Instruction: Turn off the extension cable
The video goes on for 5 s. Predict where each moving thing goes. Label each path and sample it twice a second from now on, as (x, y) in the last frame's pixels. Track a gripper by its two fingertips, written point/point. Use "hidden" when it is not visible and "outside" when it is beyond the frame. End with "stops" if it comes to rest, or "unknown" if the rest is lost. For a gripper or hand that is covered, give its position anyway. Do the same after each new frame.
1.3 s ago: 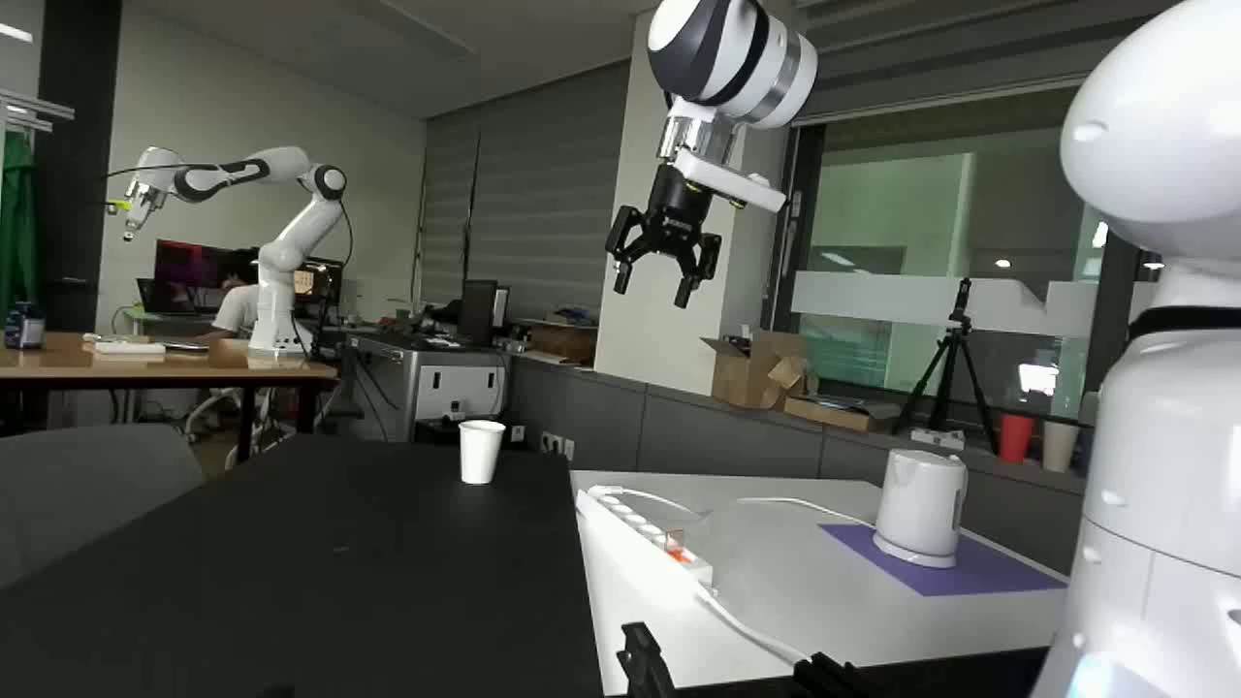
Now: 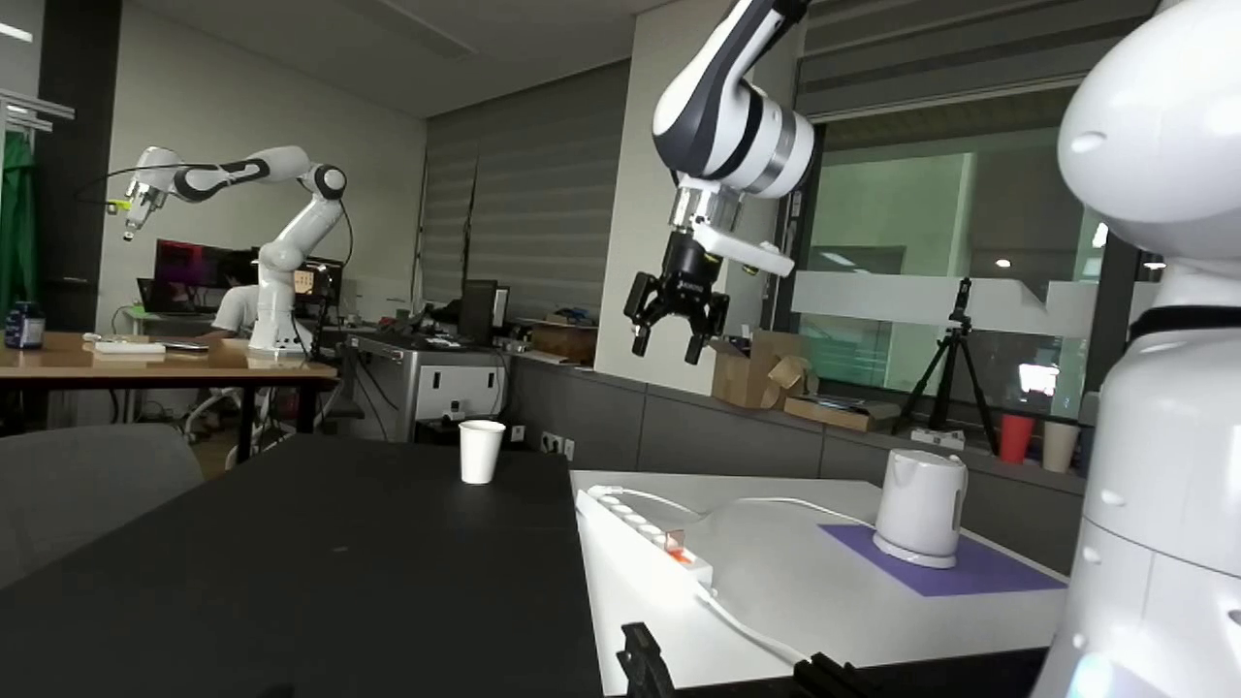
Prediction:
gripper: (687, 359)/(639, 352) (685, 436)/(662, 435) (682, 481)/(682, 481) (686, 496)/(686, 496) (686, 496)/(685, 496) (686, 512)/(686, 512) (695, 537)/(695, 537) (688, 546)/(688, 546) (685, 553)/(684, 553) stops

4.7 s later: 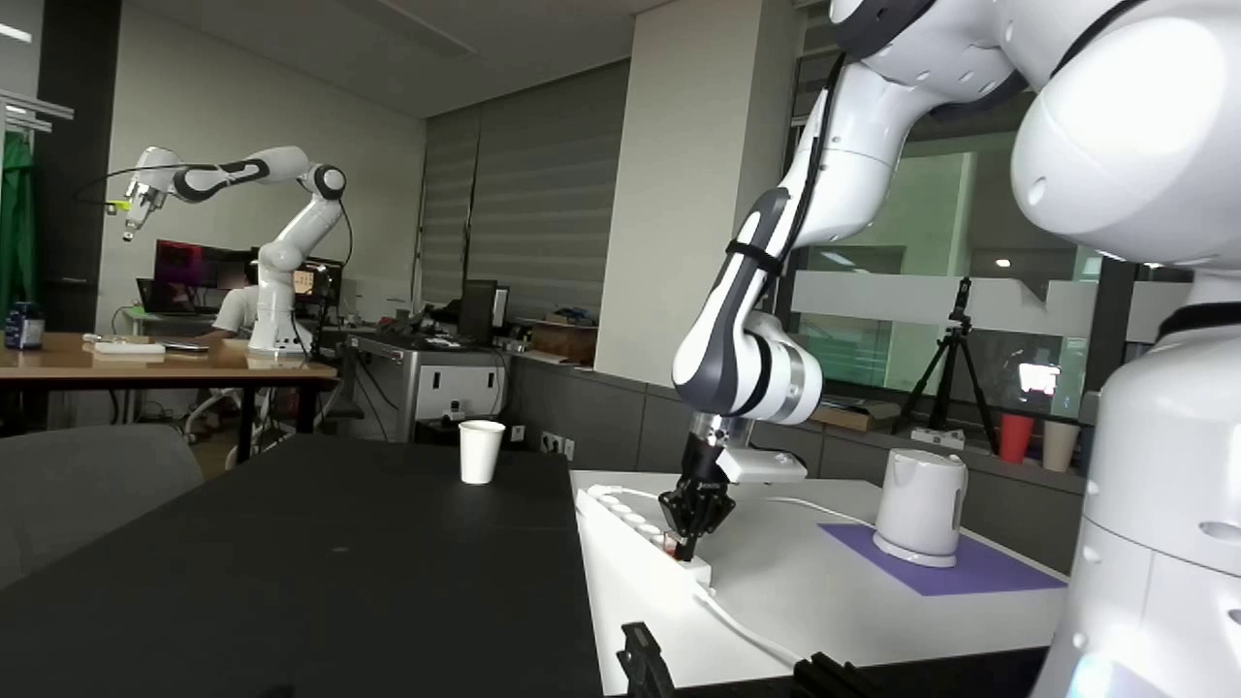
gripper: (682, 556)/(682, 556) (679, 556)/(679, 556) (671, 556)/(671, 556) (676, 547)/(676, 548) (693, 498)/(693, 498) (708, 449)/(699, 458) (743, 402)/(708, 412) (753, 381)/(702, 383) stops

